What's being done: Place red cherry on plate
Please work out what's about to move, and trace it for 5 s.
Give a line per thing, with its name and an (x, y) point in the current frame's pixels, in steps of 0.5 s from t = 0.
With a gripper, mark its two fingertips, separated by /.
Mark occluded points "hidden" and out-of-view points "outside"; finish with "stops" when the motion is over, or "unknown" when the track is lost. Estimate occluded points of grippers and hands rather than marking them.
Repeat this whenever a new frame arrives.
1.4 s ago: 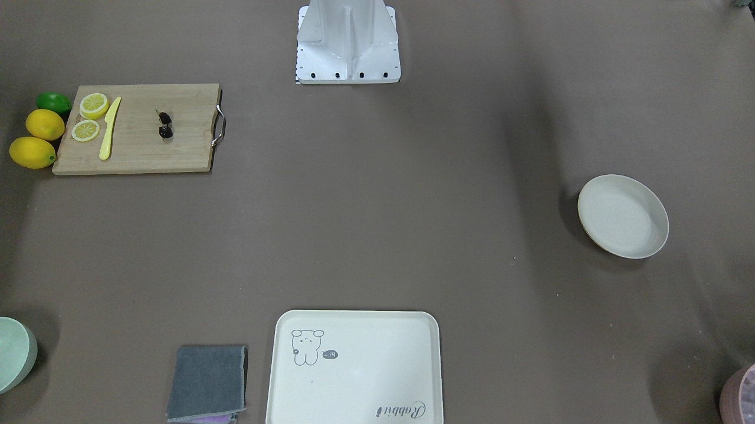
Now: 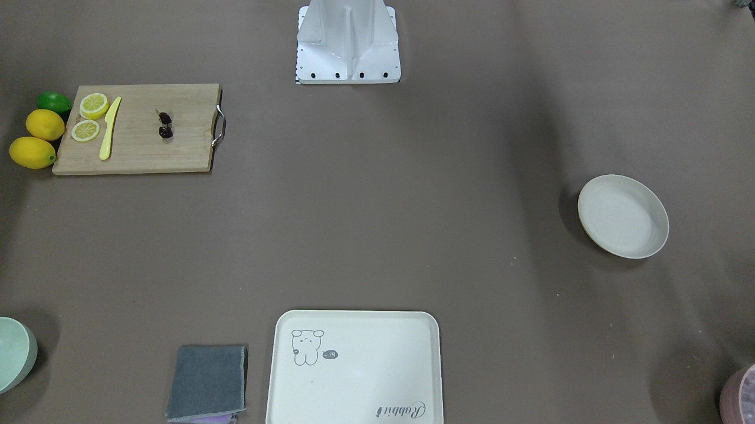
round cream plate: (623, 217) (623, 217) (623, 217) (623, 217) (623, 217) (623, 217) (623, 217) (621, 212) (615, 204) (588, 204) (530, 197)
robot's left gripper: outside outside/(739, 160) (735, 201)/(704, 184) (707, 212)/(676, 195) (692, 218)/(660, 202) (690, 219)/(659, 203) (682, 221)/(654, 208) (662, 218)/(657, 216) (657, 218)/(654, 216) (636, 215)/(634, 215) (597, 210)/(595, 209)

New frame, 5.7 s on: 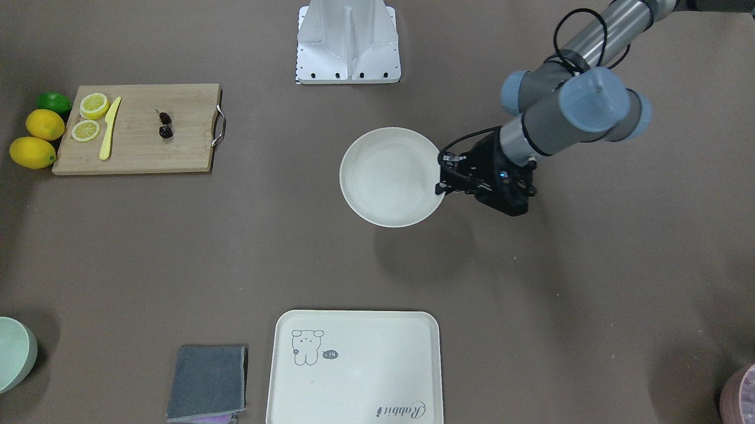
round cream plate: (393, 177) (374, 181) (354, 185) (349, 190) stops
robot's left gripper: (443, 191)/(441, 190) (395, 181)/(393, 180) (396, 196)/(393, 195) (394, 208)/(392, 207) (394, 211)/(390, 209) (424, 222)/(394, 207) (557, 230)/(522, 209) (705, 215)/(672, 192) (749, 183)/(720, 158) (753, 172)/(724, 146) (752, 172)/(723, 147)
robot's right gripper: outside outside outside outside outside outside outside outside outside outside (110, 100)/(56, 104)

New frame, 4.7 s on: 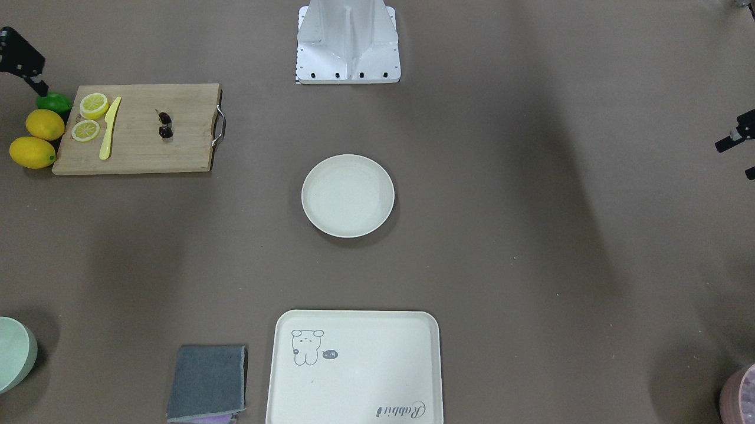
dark red cherry pair: (165, 125) (165, 125) (165, 125) (165, 125) (165, 125) (165, 125) (165, 125) (164, 125) (152, 115) (135, 101) (160, 106)
robot's right gripper: (41, 93)/outside (131, 104)/(79, 106) (152, 115)/(107, 118) (158, 119)/(114, 122) (164, 124)/(121, 126) (175, 121)/(134, 122) (177, 122)/(148, 122) (168, 124)/(162, 124) (167, 123)/(162, 123) (142, 104)/(137, 104) (140, 80)/(134, 80)

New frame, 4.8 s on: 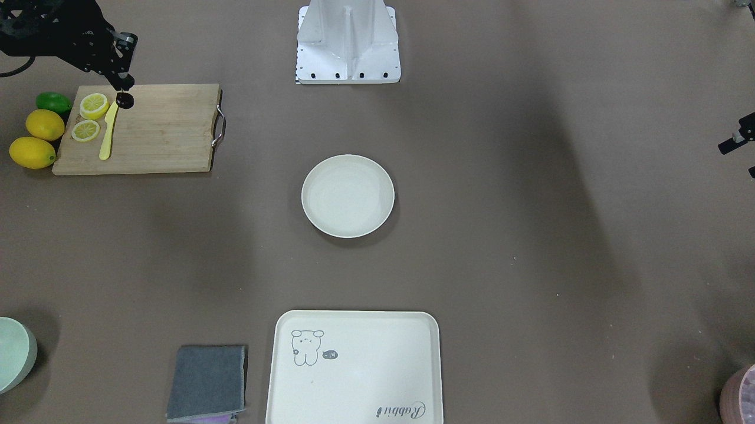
dark red cherry pair: (124, 92) (215, 127) (307, 161) (356, 194) (353, 211) (345, 199) (342, 186) (342, 182) (343, 188) stops
robot's left gripper: outside/(727, 148) outside/(731, 149) outside/(739, 144) outside/(747, 144) outside/(753, 148) outside stops
robot's right gripper: (128, 87)/(124, 87) (195, 96)/(189, 96) (321, 142)/(316, 142) (364, 195)/(359, 195) (353, 212)/(349, 212) (344, 192)/(340, 192) (341, 178)/(337, 178) (341, 178)/(337, 178) (343, 185)/(339, 185) (355, 191)/(332, 192) (341, 161)/(293, 163)

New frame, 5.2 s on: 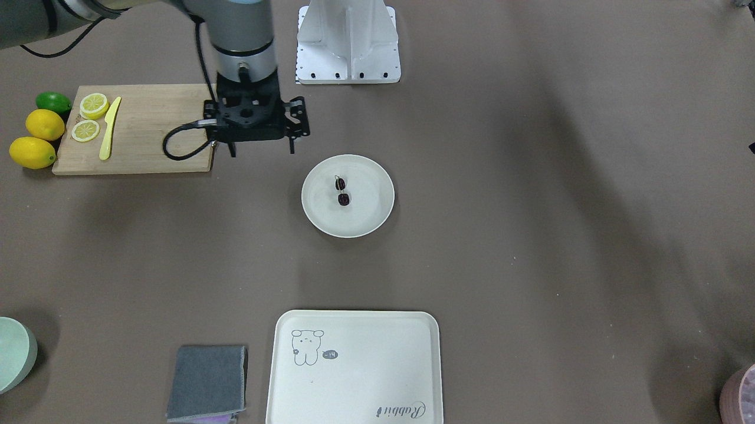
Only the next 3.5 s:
robot's left gripper: outside outside/(750, 141) outside/(736, 142) outside/(734, 142) outside/(735, 149) outside outside outside
robot's right gripper: (291, 152)/(238, 155) (98, 173)/(31, 179) outside outside outside outside outside outside

